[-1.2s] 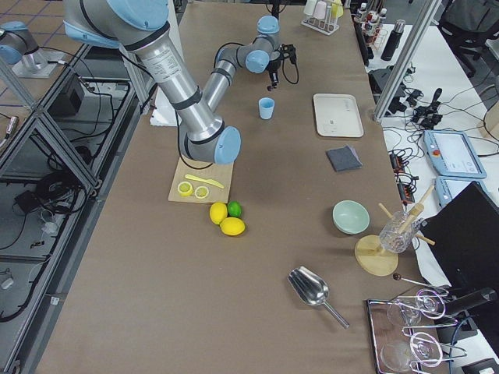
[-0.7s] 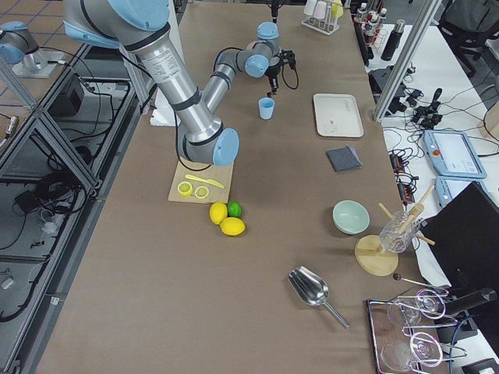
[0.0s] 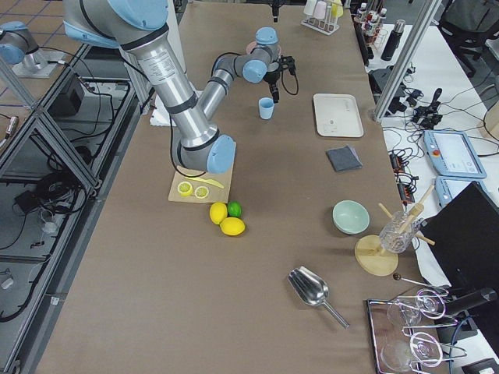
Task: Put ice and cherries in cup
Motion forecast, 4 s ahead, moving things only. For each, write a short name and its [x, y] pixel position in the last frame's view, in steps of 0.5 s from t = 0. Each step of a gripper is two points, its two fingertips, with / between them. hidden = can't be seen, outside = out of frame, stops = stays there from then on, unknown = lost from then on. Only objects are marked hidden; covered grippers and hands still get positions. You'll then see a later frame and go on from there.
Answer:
robot's left gripper: [276, 16]/[275, 22] [279, 6]/[276, 13] outside/[270, 3] outside/[270, 0] outside outside outside outside outside
robot's right gripper: [272, 91]/[276, 104] [283, 114]/[291, 129] [287, 162]/[299, 180] [285, 210]/[298, 232] [281, 222]/[293, 246] [280, 224]/[292, 248] [279, 224]/[290, 249] [276, 225]/[287, 250] [275, 228]/[285, 253]

